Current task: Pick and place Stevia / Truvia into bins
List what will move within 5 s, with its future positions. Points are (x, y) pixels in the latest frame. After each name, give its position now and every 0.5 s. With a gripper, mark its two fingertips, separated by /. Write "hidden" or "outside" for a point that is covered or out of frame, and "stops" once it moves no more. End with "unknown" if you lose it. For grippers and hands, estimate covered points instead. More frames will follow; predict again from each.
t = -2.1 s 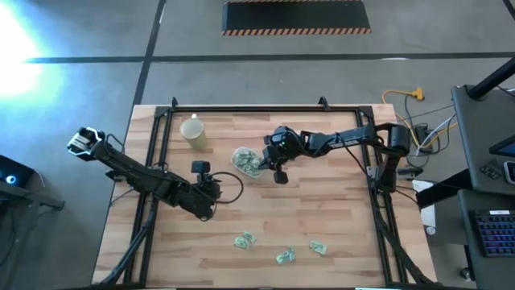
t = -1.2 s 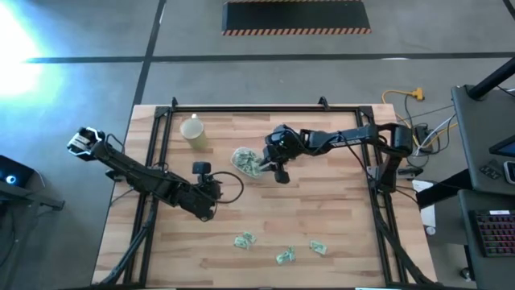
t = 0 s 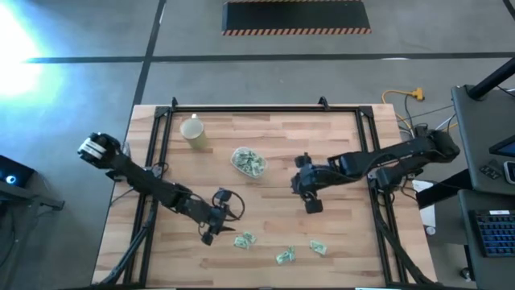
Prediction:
robot's left gripper: (238, 220)/(235, 229) (248, 230)/(245, 238) (248, 232)/(245, 240) (249, 229)/(246, 237) (249, 230)/(247, 235) (250, 228)/(248, 233) stops

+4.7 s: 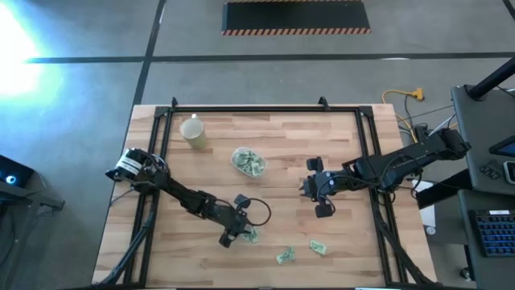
green sweetener packet: (247, 236) (248, 236) (253, 234) (250, 213) (247, 186) (247, 162) stops
robot's left gripper: (253, 226)/(250, 232) (252, 227)/(250, 231) (251, 230)/(251, 230) (254, 222)/(254, 222) (246, 186)/(246, 186) (240, 158)/(240, 158) (240, 159)/(240, 159) (239, 156)/(240, 161) stops
robot's right gripper: (301, 194)/(300, 190) (301, 194)/(300, 190) (301, 194)/(301, 190) (301, 194)/(300, 190) (300, 193)/(299, 189) (299, 193)/(299, 189) (300, 193)/(299, 189) (300, 193)/(299, 189) (301, 209)/(299, 205) (317, 244)/(316, 240) (318, 254)/(317, 251)

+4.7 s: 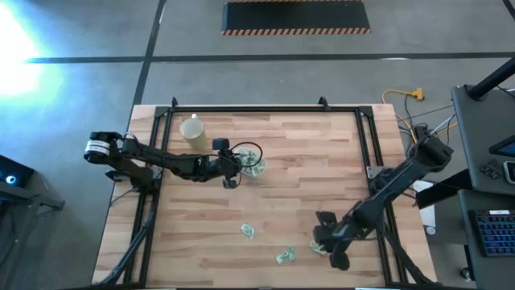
green sweetener packet: (318, 247) hidden hidden hidden hidden hidden hidden hidden hidden hidden (256, 160)
robot's left gripper: (239, 154)/(240, 162) (239, 155)/(240, 162) (238, 155)/(240, 162) (238, 155)/(240, 162) (237, 156)/(239, 163) (237, 156)/(239, 163) (237, 156)/(239, 163) (236, 156)/(237, 163) (232, 153)/(234, 160) (223, 173)/(225, 182) (221, 183)/(221, 192)
robot's right gripper: (320, 249)/(320, 246) (316, 255)/(315, 252) (313, 253)/(312, 244) (315, 251)/(314, 239) (316, 246)/(316, 237) (314, 239)/(313, 237) (297, 216)/(297, 214) (283, 178)/(283, 177) (268, 155)/(268, 154) (254, 160)/(254, 159) (253, 157)/(253, 155)

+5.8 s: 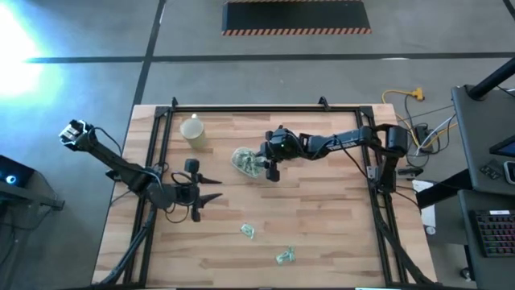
green sweetener packet: (247, 230) (247, 230) (247, 230) (247, 230) (247, 230) (247, 230) (249, 229) (252, 224) (253, 219) (254, 216) (253, 190)
robot's left gripper: (221, 183)/(221, 192) (226, 204)/(224, 213) (241, 222)/(238, 230) (249, 228)/(245, 235) (249, 227)/(245, 234) (250, 225)/(246, 232) (249, 226)/(247, 229) (251, 225)/(250, 227) (251, 219)/(251, 221) (251, 218)/(250, 218) (249, 194)/(249, 194)
robot's right gripper: (255, 164)/(255, 157) (272, 178)/(271, 170) (295, 201)/(292, 193) stops

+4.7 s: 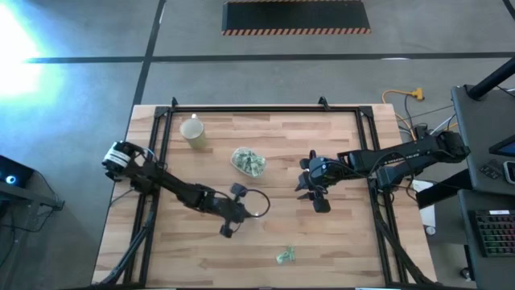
green sweetener packet: (255, 214) (251, 177) (249, 158) stops
robot's left gripper: (251, 215)/(251, 215) (244, 177)/(244, 177) (243, 157)/(243, 157) (243, 157)/(243, 157) (242, 153)/(243, 160) (244, 168)/(245, 176) (244, 195)/(244, 203) stops
robot's right gripper: (298, 198)/(296, 192) (296, 198)/(295, 192) (296, 198)/(295, 192) (297, 198)/(295, 192) (297, 198)/(295, 192) (299, 206)/(296, 199) (309, 237)/(304, 231) (312, 247)/(307, 240) (295, 261)/(291, 255) (292, 250)/(288, 244) (291, 249)/(288, 243)

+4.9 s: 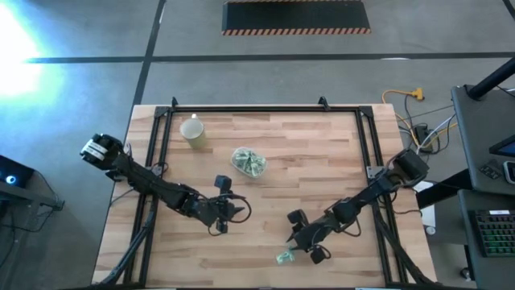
green sweetener packet: (291, 254) (291, 253) (291, 251) (291, 245) (285, 227) (274, 190) (266, 166) (262, 165) (258, 164) stops
robot's right gripper: (291, 248)/(287, 242) (291, 249)/(288, 243) (290, 245)/(288, 242) (291, 241)/(291, 240) (285, 225)/(285, 225) (278, 186)/(278, 186) (267, 153)/(267, 153) (259, 156)/(259, 156) (257, 161)/(257, 161) stops

